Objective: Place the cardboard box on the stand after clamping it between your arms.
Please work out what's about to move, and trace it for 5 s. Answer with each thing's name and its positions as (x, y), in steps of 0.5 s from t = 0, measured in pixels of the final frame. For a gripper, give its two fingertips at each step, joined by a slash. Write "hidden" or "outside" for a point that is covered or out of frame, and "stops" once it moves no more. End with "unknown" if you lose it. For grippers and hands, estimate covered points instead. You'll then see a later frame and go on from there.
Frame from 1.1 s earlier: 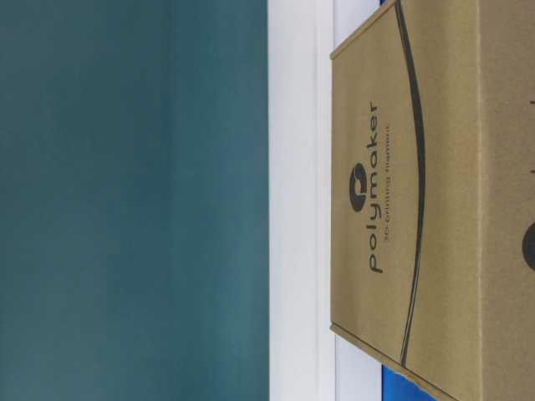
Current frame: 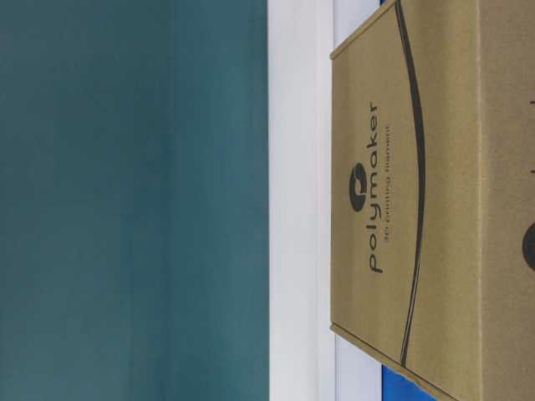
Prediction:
brown cardboard box: (460, 199) (460, 199) (460, 199) (460, 200) (460, 202) (433, 203) (296, 205) (240, 197) (223, 191) (231, 191) (242, 184)
left gripper: outside outside outside outside outside (393, 365)/(415, 387) (234, 361)/(255, 393) (216, 363)/(235, 396) (205, 360)/(224, 392) (205, 354)/(224, 384) (213, 339)/(231, 364)
right gripper: outside outside outside outside outside (399, 31)/(419, 11) (279, 25)/(298, 4) (188, 20)/(207, 1) (175, 15)/(195, 0) (197, 19)/(216, 3) (219, 37)/(238, 20)

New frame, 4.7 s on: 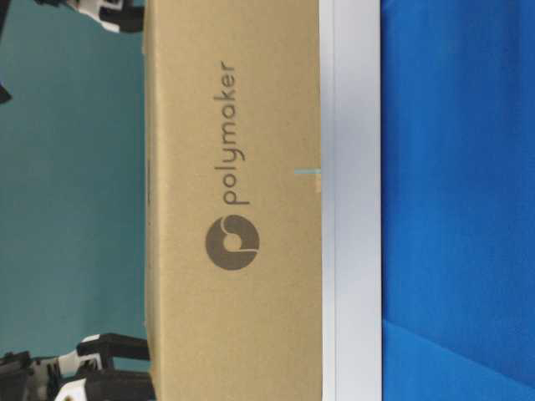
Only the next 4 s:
brown cardboard box: (234, 192) (247, 179) (247, 180) (242, 183) (245, 183) (264, 185) (265, 181) stops
left gripper: (207, 353)/(226, 381) (216, 331)/(234, 354) (228, 318)/(247, 335) (230, 308)/(247, 319) (227, 302)/(242, 312) (237, 304)/(249, 313) (240, 299)/(253, 307) (244, 337)/(257, 340) (205, 372)/(218, 371)
right gripper: (202, 23)/(222, 4) (229, 46)/(248, 29) (233, 62)/(251, 46) (233, 71)/(250, 56) (241, 77)/(257, 62) (267, 77)/(284, 61) (266, 76)/(283, 60) (259, 53)/(277, 41) (222, 20)/(242, 15)

